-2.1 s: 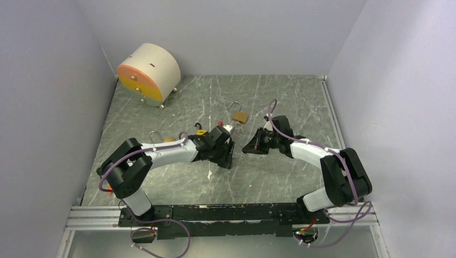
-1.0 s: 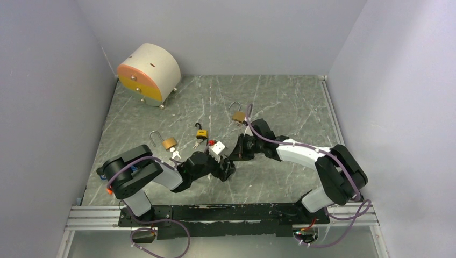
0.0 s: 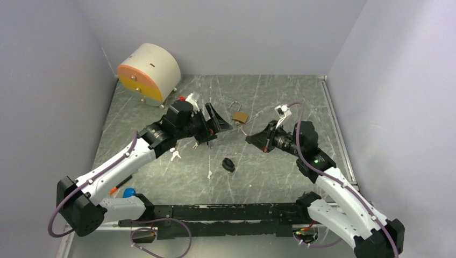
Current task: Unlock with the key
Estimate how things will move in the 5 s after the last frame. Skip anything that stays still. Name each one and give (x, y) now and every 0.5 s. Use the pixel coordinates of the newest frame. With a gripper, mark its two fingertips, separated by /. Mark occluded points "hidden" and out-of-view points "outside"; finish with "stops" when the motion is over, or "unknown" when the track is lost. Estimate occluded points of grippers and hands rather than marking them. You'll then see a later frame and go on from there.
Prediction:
key with black head: (246, 135) (239, 133) (235, 132) (232, 131) (230, 129) (232, 123) (234, 121) (237, 126) (253, 148) (261, 158) (263, 161)
robot's left gripper: (217, 136)/(231, 127) (229, 137)/(239, 124) (230, 135)/(232, 132) (230, 133)/(230, 133) (227, 120)/(227, 120) (231, 118)/(231, 118) (232, 115)/(232, 115) (214, 114)/(226, 112) (216, 158)/(234, 152) (224, 165)/(238, 159) (229, 161)/(232, 160)
robot's right gripper: (247, 138)/(247, 138) (239, 135)/(239, 135) (235, 137)/(235, 137) (231, 141)/(237, 135) (236, 121)/(246, 117) (236, 124)/(235, 120) (234, 125)/(234, 124) (236, 128)/(236, 128) (255, 152)/(255, 152) (262, 161)/(262, 161) (264, 163)/(264, 163)

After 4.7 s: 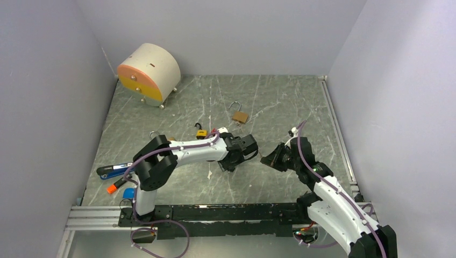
black padlock: (228, 165) hidden hidden hidden (231, 130) (229, 122) (227, 109) (230, 104) stops
key with black head: (262, 159) (264, 161) (264, 162) (256, 157) (250, 150) (253, 141) (255, 125) (248, 120) (246, 117) stops
robot's left gripper: (226, 166)/(236, 161) (232, 160)/(236, 160) (234, 160)/(239, 161) (231, 151)/(235, 151) (237, 134)/(238, 130) (236, 126)/(236, 123) (234, 111)/(231, 111) (237, 103)/(237, 99) stops
robot's right gripper: (263, 161)/(263, 161) (265, 163)/(265, 163) (265, 165)/(265, 165) (258, 161)/(258, 161) (251, 153)/(251, 153) (253, 145)/(253, 145) (257, 127)/(257, 127) (248, 124)/(248, 124) (247, 120)/(247, 120) stops

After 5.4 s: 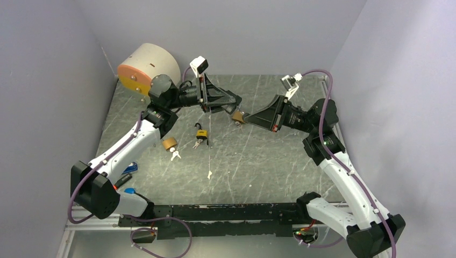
black padlock: (229, 101) (228, 102) (227, 104) (226, 102) (227, 108) (230, 111) (230, 112) (231, 113) (234, 111) (236, 109) (235, 104)
key with black head: (244, 114) (243, 115) (242, 116) (240, 113) (240, 120) (243, 124) (242, 125) (241, 122) (243, 121) (246, 118) (248, 114)
robot's left gripper: (236, 104)/(236, 101) (236, 105)/(236, 103) (235, 108)/(236, 106) (233, 105)/(235, 103) (233, 112)/(235, 110) (237, 114)/(238, 111) (237, 115)/(238, 113) (239, 117)/(239, 115) (237, 116)/(238, 116) (244, 112)/(244, 114) (236, 117)/(237, 117)
robot's right gripper: (244, 118)/(244, 118) (243, 120)/(243, 120) (243, 120)/(243, 120) (240, 117)/(240, 117) (241, 125)/(241, 125) (245, 130)/(245, 130) (245, 130)/(245, 130) (240, 123)/(240, 123) (238, 123)/(238, 123) (246, 120)/(246, 120) (247, 116)/(247, 116)

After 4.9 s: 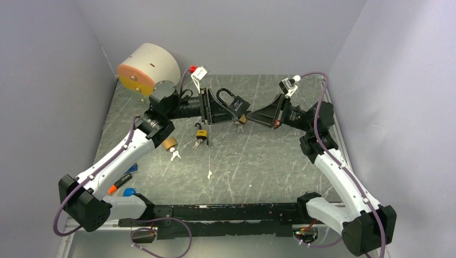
black padlock: (234, 104) (236, 102) (237, 104) (237, 107) (236, 115) (239, 124) (239, 130) (237, 144) (239, 147) stops
key with black head: (248, 114) (250, 113) (252, 115) (252, 118) (252, 126) (256, 134) (254, 135) hidden hidden (249, 157) (249, 157)
robot's left gripper: (237, 115)/(238, 117) (237, 115)/(238, 115) (239, 114)/(239, 114) (239, 118)/(239, 118) (228, 115)/(231, 116) (229, 117)/(230, 117) (228, 125)/(228, 125) (206, 140)/(216, 136) (180, 158)/(193, 150) (163, 154)/(178, 144) (152, 153)/(170, 145)
robot's right gripper: (246, 115)/(246, 115) (248, 117)/(248, 118) (251, 120)/(251, 115) (241, 106)/(240, 104) (236, 117)/(237, 116) (239, 127)/(239, 124) (239, 132)/(242, 129) (234, 148)/(238, 147) (240, 152)/(244, 149) (240, 151)/(250, 141) (229, 148)/(245, 137)

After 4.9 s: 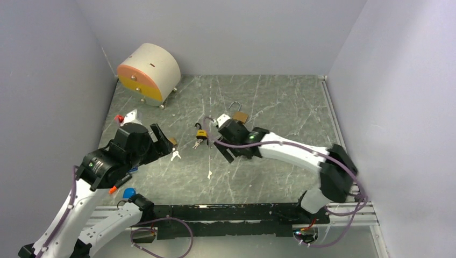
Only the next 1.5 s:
robot's left gripper: (154, 153)/(172, 144) (128, 148)/(148, 139) (98, 152)/(123, 148) (103, 155)/(128, 152)
robot's right gripper: (230, 154)/(244, 142) (265, 123)/(287, 123) (321, 126)/(347, 132) (330, 129)/(356, 135)

